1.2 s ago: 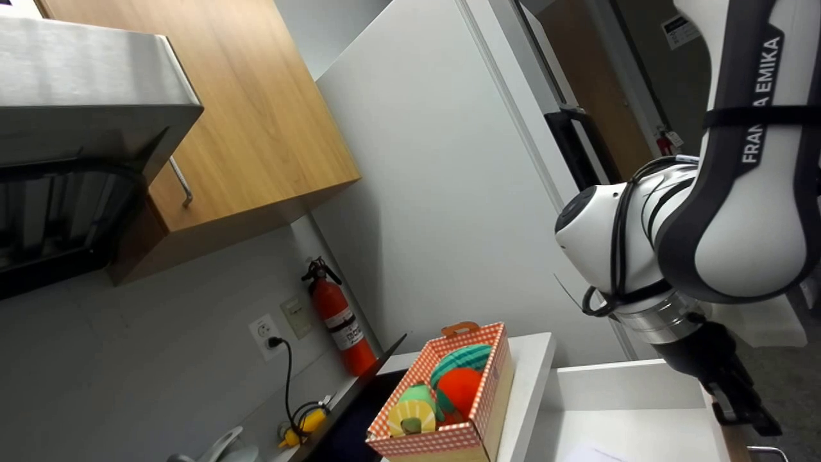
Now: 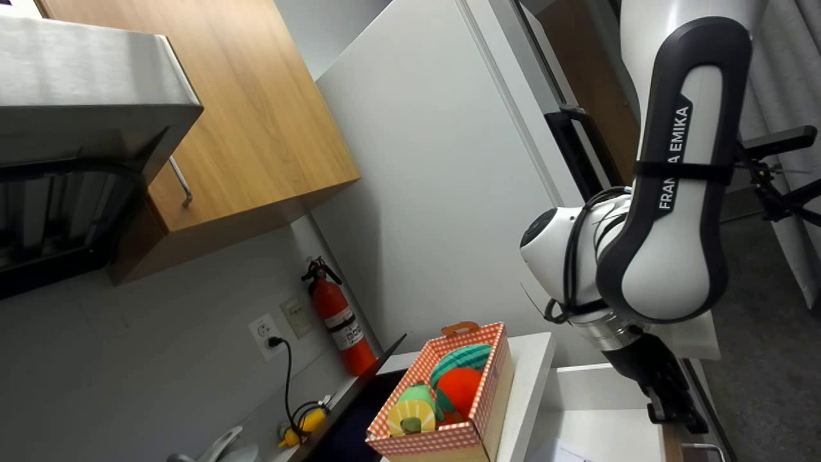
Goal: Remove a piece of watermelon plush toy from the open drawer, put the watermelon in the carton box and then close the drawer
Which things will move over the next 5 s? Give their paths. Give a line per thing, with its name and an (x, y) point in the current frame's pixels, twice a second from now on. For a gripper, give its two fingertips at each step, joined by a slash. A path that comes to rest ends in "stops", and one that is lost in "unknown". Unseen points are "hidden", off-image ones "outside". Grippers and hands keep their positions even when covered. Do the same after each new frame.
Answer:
white drawer with wooden front: (613, 421) (601, 422) (589, 423) (577, 424) (571, 425) (566, 426) (563, 427) (560, 427) stops
gripper: (699, 427)/(699, 428) (676, 423)/(676, 423) (649, 420)/(649, 421) (627, 423)/(627, 423) (612, 426)/(612, 427) (594, 424)/(594, 425) (587, 423)/(587, 424) (574, 423)/(574, 424) (561, 422)/(561, 422) (555, 420)/(555, 420) (550, 414)/(550, 414)

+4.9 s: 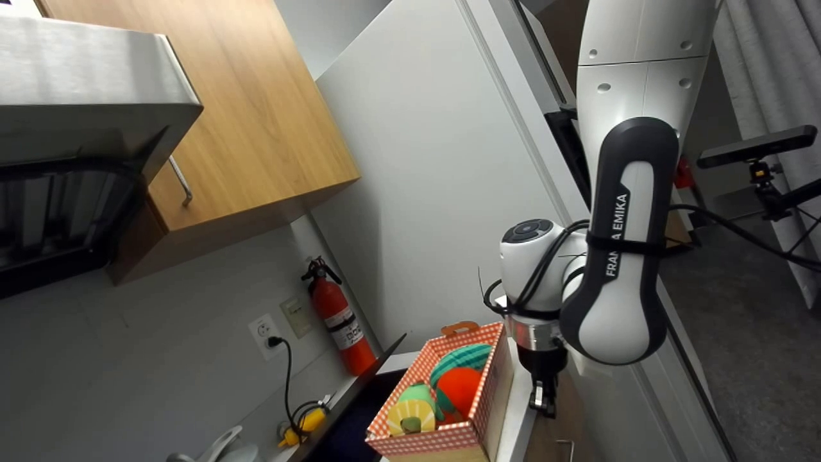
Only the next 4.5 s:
gripper: (550, 415)/(550, 415) (554, 402)/(554, 402) (585, 396)/(585, 397) (607, 382)/(607, 383) (640, 374)/(640, 374) (669, 356)/(669, 356) (674, 337)/(674, 338) (669, 318)/(674, 340) (666, 298)/(676, 345) (665, 294)/(674, 341)

